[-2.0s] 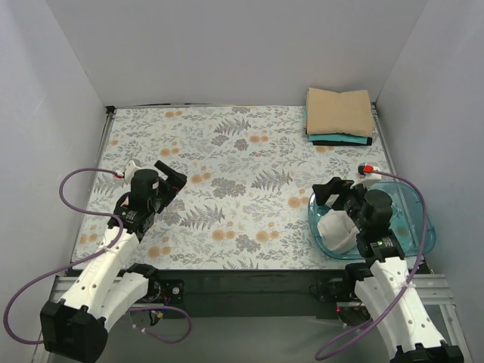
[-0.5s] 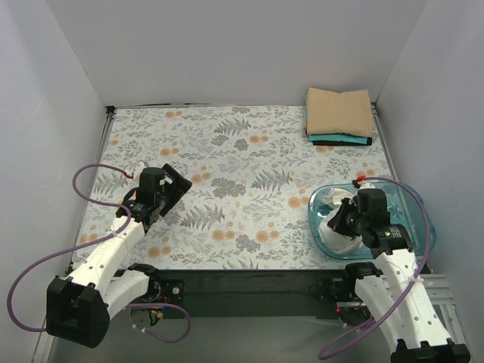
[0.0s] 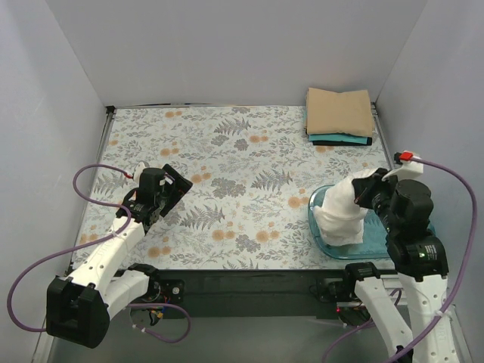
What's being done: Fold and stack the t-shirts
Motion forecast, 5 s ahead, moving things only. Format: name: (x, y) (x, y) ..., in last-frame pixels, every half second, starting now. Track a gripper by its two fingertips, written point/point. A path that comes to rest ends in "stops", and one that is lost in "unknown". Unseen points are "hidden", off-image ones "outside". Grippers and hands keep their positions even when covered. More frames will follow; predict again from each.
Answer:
white t-shirt with robot arm print: (343, 209) (343, 165) (296, 133) (228, 127) (239, 164) (241, 168) (244, 172) (245, 172) (243, 172) (239, 171) (227, 173)
robot's left gripper: (174, 201)/(191, 182) (176, 202)/(193, 183) (176, 202)/(193, 183) (178, 203)/(195, 185) (175, 211)/(191, 192) (181, 204)/(198, 185) (195, 189)/(206, 178) (202, 181)/(203, 180) (190, 176)/(191, 175) (182, 164)/(183, 163) (142, 141)/(143, 140)
robot's right gripper: (356, 179)/(356, 179) (360, 115)/(360, 115) (305, 53)/(305, 53) (235, 61)/(235, 61) (285, 143)/(292, 144) (298, 142)/(322, 141) (287, 167)/(308, 163) (290, 174)/(306, 172) (307, 167)/(307, 167) (306, 158)/(306, 158) (336, 128)/(336, 128)

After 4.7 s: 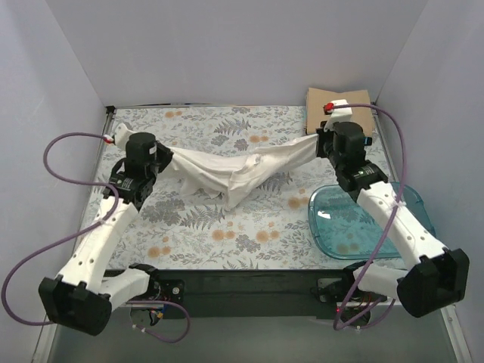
white t-shirt with robot arm print: (236, 170) (222, 174) (208, 178) (221, 184) (233, 191) (236, 194) (236, 194) (236, 194) (236, 194) (241, 188) (241, 186)
robot's left gripper: (166, 149)/(167, 148) (107, 136)/(108, 135) (52, 149)/(52, 148) (94, 115)/(95, 113) (138, 159)/(152, 142) (153, 191)/(165, 171) (156, 198)/(167, 177) (153, 202)/(164, 180) (153, 202)/(163, 181) (152, 202)/(163, 180) (159, 205)/(170, 184)
robot's right gripper: (320, 136)/(320, 136) (354, 121)/(354, 121) (390, 119)/(390, 119) (354, 112)/(354, 112) (309, 141)/(333, 135) (263, 181)/(284, 172) (204, 259)/(215, 236) (200, 276)/(208, 255) (206, 265)/(208, 260) (228, 241)/(228, 241) (291, 186)/(291, 186)

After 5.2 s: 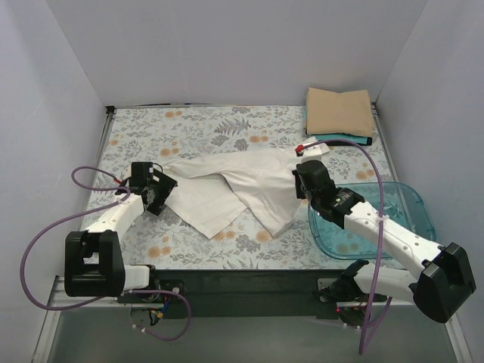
white t-shirt with robot arm print: (240, 185) (240, 185) (238, 184) (236, 183) (236, 183) (236, 183) (236, 183) (236, 183) (236, 183) (231, 172) (214, 136)
robot's left gripper: (165, 205)/(176, 186) (167, 189)/(177, 172) (165, 164)/(177, 148) (169, 162)/(180, 149) (157, 160)/(169, 145) (166, 179)/(175, 166) (169, 178)/(174, 169) (169, 168)/(172, 163) (168, 167)/(169, 166) (144, 127)/(144, 125) (78, 83)/(79, 81)
robot's right gripper: (301, 181)/(301, 181) (309, 162)/(309, 162) (307, 158)/(307, 158) (305, 154)/(305, 154) (303, 152)/(303, 152) (302, 152)/(302, 152) (303, 152)/(303, 152) (303, 152)/(303, 152) (303, 152)/(303, 152) (312, 129)/(312, 129) (345, 91)/(345, 91)

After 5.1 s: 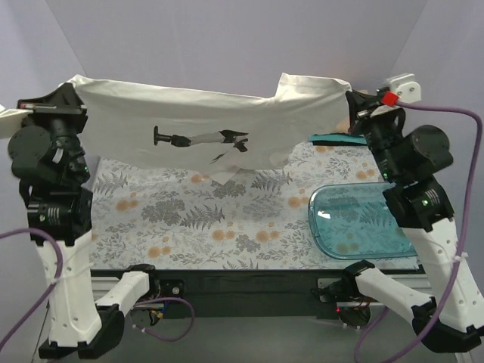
white t-shirt with robot arm print: (210, 127) (201, 160) (210, 197) (222, 213) (223, 213) (222, 212) (220, 208) (215, 191) stops
robot's left gripper: (64, 83)/(65, 82) outside (79, 100)/(80, 98) (124, 150)/(134, 135) (143, 181)/(153, 165) (149, 193)/(160, 177) (145, 176)/(155, 161) (143, 153)/(151, 139) (140, 154)/(151, 137) (125, 196)/(134, 172) (121, 244)/(118, 219)
robot's right gripper: (350, 89)/(350, 89) (402, 92)/(402, 92) (323, 59)/(323, 59) (267, 127)/(285, 115) (272, 160)/(293, 155) (274, 184)/(295, 182) (267, 172)/(288, 168) (262, 149)/(281, 145) (264, 142)/(283, 136) (273, 186)/(295, 178) (281, 185)/(303, 179)

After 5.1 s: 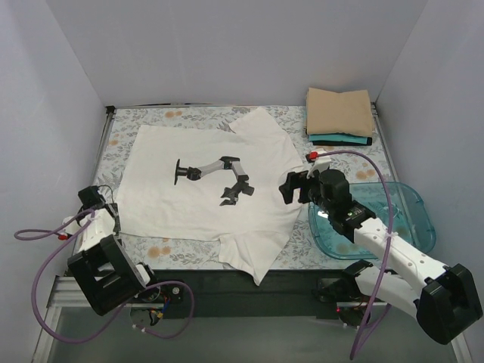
white t-shirt with robot arm print: (215, 188) (215, 188) (215, 188) (215, 188) (215, 188) (215, 188) (217, 192) (217, 190) (217, 184) (217, 177) (216, 174)
robot's left gripper: (117, 242)/(114, 217) (115, 229)/(115, 225) (116, 227)/(116, 225) (118, 225)/(118, 223) (119, 225)/(119, 223) (118, 229)/(118, 227) (118, 229)/(118, 228) (123, 215)/(123, 214) (129, 199)/(129, 198) (127, 190)/(127, 189) (127, 181)/(127, 179)
robot's right gripper: (280, 187)/(303, 180) (277, 192)/(298, 186) (267, 206)/(286, 195) (250, 278)/(257, 255) (249, 279)/(254, 265) (253, 272)/(253, 272) (258, 277)/(258, 277) (261, 238)/(261, 238) (267, 211)/(267, 211) (266, 187)/(266, 187) (270, 182)/(270, 182)

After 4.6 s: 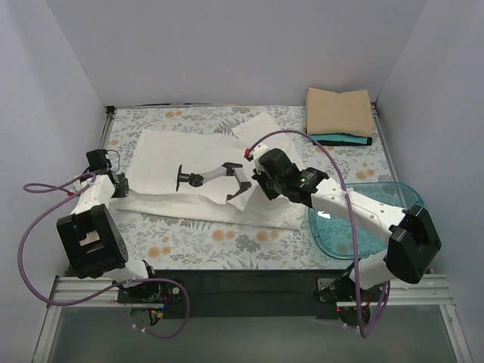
robot's left gripper: (127, 190)/(127, 188) (127, 180)/(127, 178) (134, 181)/(134, 179) (130, 181)/(134, 161) (140, 184)/(147, 164) (149, 202)/(158, 183) (146, 203)/(155, 184) stops
robot's right gripper: (266, 187)/(266, 187) (270, 182)/(270, 182) (273, 179)/(273, 179) (271, 168)/(275, 166) (260, 183)/(280, 173) (240, 199)/(255, 191) (239, 195)/(254, 187) (239, 200)/(255, 192) (230, 191)/(246, 184) (220, 169)/(236, 161) (247, 199)/(265, 192)

